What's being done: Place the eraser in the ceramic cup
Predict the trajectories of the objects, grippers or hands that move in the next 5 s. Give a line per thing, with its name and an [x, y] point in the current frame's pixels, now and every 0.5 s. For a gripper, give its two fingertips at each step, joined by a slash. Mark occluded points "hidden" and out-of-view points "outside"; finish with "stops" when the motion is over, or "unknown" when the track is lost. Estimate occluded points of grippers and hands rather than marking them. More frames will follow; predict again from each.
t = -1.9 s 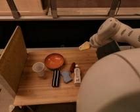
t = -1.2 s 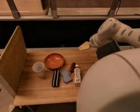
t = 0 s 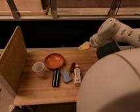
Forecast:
robot's right gripper: [94, 47]/[80, 52] [85, 51]/[73, 57] [79, 53]/[67, 60] [78, 53]/[65, 59] [78, 53]/[65, 59] [68, 61]/[54, 66] [64, 67]/[51, 73] [64, 70]/[51, 76] [61, 73]/[48, 79] [62, 75]/[49, 80] [60, 75]/[47, 80]

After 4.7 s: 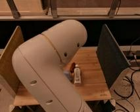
black eraser with white stripes: hidden hidden hidden hidden hidden [55, 66] [53, 64] [50, 61] [43, 58] [39, 57] [35, 59]
robot's right gripper: [61, 75]/[48, 80] [59, 76]/[46, 81] [55, 78]/[48, 81] [53, 78]/[50, 80] [54, 70]/[51, 72] [53, 65]/[50, 66] [53, 62]/[51, 64] [49, 60]/[47, 62] [42, 57]/[41, 61] [38, 57]/[37, 60] [34, 59]/[34, 62]

